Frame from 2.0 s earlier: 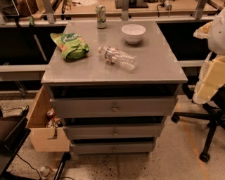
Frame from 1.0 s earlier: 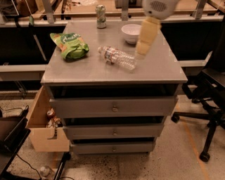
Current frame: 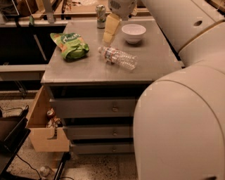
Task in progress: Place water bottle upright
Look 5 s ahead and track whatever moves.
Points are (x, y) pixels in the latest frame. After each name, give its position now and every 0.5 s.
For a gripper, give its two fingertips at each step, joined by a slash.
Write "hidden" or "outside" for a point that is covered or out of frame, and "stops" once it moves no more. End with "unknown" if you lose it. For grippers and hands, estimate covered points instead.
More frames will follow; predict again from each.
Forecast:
clear plastic water bottle: (118, 58) (118, 58) (118, 58) (118, 58) (118, 58) (118, 58) (119, 57) (119, 57) (120, 56) (119, 55) (121, 52)
robot gripper with yellow fingers: (106, 45)/(123, 25) (109, 56)/(128, 35) (112, 63)/(130, 42) (103, 56)/(121, 37) (98, 54)/(115, 36) (97, 57)/(114, 39) (100, 59)/(115, 43) (105, 60)/(116, 46) (110, 61)/(117, 50) (110, 61)/(116, 50) (111, 57)/(117, 47)

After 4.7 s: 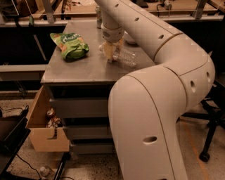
clear plastic water bottle: (119, 55) (121, 50) (126, 43) (131, 37) (135, 32) (139, 27) (139, 32) (131, 39) (127, 42) (124, 42) (122, 44)
robot gripper with yellow fingers: (110, 61)/(116, 51) (112, 55)/(118, 45) (115, 46)/(121, 37) (121, 39)/(126, 30) (126, 33)/(130, 26) (132, 26)/(134, 21) (134, 31)/(136, 26) (125, 40)/(129, 34) (122, 44)/(126, 37) (119, 44)/(122, 37) (116, 46)/(119, 39)

